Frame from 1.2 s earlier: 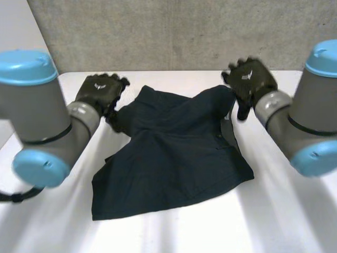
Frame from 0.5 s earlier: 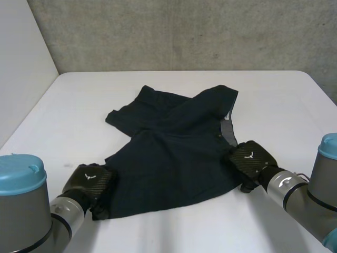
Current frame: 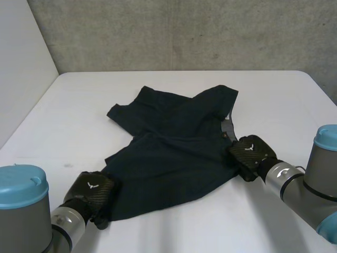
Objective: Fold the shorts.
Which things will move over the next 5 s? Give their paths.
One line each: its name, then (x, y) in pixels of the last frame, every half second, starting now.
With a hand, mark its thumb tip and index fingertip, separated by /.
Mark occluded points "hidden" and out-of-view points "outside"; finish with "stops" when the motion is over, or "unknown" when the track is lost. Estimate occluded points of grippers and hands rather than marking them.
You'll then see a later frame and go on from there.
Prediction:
dark shorts: (173, 152) (174, 151) (183, 157) (197, 162) (206, 143) (208, 147) (217, 150) (223, 153) (223, 153) (223, 153) (219, 155)
left robot hand: (103, 226)/(116, 184) (103, 213)/(115, 180) (91, 198)/(108, 162) (112, 154)/(126, 125) (148, 110)/(157, 86) (144, 128)/(153, 84) (131, 135)/(140, 86) (121, 137)/(130, 83) (126, 129)/(134, 75) (132, 140)/(141, 87) (132, 142)/(141, 89)
right robot hand: (245, 178)/(230, 153) (247, 179)/(233, 153) (269, 194)/(248, 164) (285, 178)/(265, 152) (275, 133)/(264, 111) (267, 146)/(253, 116) (226, 143)/(217, 117) (189, 140)/(182, 117) (218, 152)/(205, 123) (300, 177)/(288, 143) (282, 157)/(272, 132)

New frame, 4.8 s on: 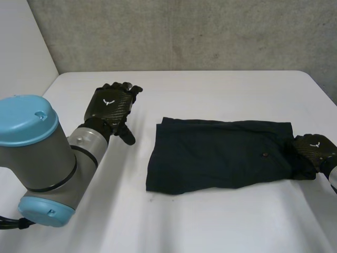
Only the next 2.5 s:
dark shorts: (223, 153) (213, 157) (191, 160) (189, 160) stops
left robot hand: (132, 142)/(141, 89) (131, 142)/(140, 89) (130, 135)/(138, 82) (151, 168)/(155, 125) (155, 142)/(158, 90) (110, 107)/(113, 46)
right robot hand: (298, 173)/(288, 145) (258, 134)/(248, 113) (148, 166)/(139, 143) (193, 171)/(181, 140) (220, 134)/(206, 91) (254, 104)/(250, 48)

